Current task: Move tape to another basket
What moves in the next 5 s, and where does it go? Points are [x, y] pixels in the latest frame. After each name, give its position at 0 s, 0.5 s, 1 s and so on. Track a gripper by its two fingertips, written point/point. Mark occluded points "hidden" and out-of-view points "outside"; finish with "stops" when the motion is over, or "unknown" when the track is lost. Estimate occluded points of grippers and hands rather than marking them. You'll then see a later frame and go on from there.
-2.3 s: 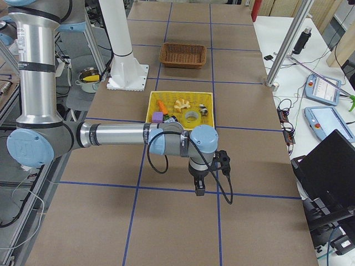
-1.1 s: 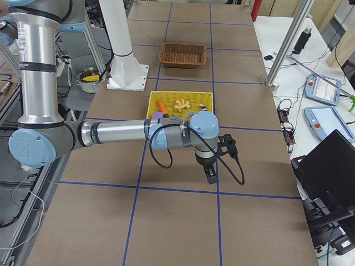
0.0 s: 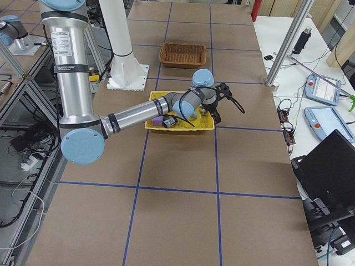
yellow tape roll: [191, 119] [191, 119] [192, 118] [194, 118] [196, 117] [212, 104] [222, 83] [219, 65] [215, 52] [211, 49] [206, 46]
robot's left gripper: outside outside outside outside outside outside [218, 6]/[214, 8] [218, 17]/[213, 16] [213, 26]/[207, 23] [209, 36]/[203, 31] [209, 40]/[202, 35]
robot's right gripper: [209, 109]/[217, 122] [198, 111]/[205, 121] [192, 116]/[200, 125] [193, 122]/[197, 126] [201, 122]/[203, 124] [215, 114]/[217, 116] [225, 89]/[226, 92] [221, 64]/[222, 67] [213, 55]/[214, 58] [208, 52]/[209, 55] [206, 50]/[207, 53]

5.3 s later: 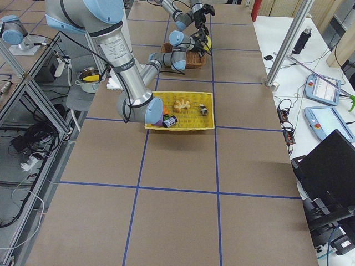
yellow tape roll: [204, 44] [202, 45] [201, 45] [198, 44] [194, 43] [191, 41] [188, 45] [186, 49] [184, 53] stops
robot's left gripper: [208, 41]/[202, 36] [206, 43]/[203, 40] [206, 43]/[203, 40] [204, 42]/[202, 39] [201, 42]/[199, 38] [196, 41]/[197, 37] [192, 45]/[193, 41] [189, 50]/[190, 47] [189, 53]/[189, 50] [190, 51]/[189, 45] [197, 43]/[194, 38]
robot's right gripper: [205, 49]/[206, 51] [204, 47]/[206, 52] [194, 47]/[200, 58] [204, 62]/[208, 74] [223, 85]/[229, 97] [224, 116]/[232, 130] [203, 158]/[211, 176] [194, 171]/[200, 190] stops

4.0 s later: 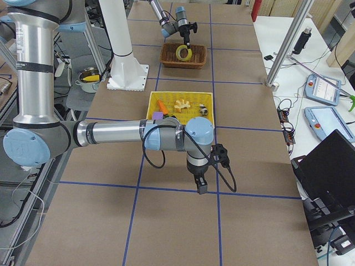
robot's left gripper: [189, 53]/[189, 50] [190, 51]/[189, 45] [197, 43]/[194, 38] [207, 33]/[203, 31] [217, 17]/[212, 21] [215, 0]/[211, 6] outside outside stops
robot's right gripper: [194, 172]/[200, 191] [194, 172]/[201, 192] [195, 172]/[201, 191] [195, 173]/[201, 192] [194, 173]/[200, 193] [193, 175]/[199, 195] [193, 176]/[198, 196] stops

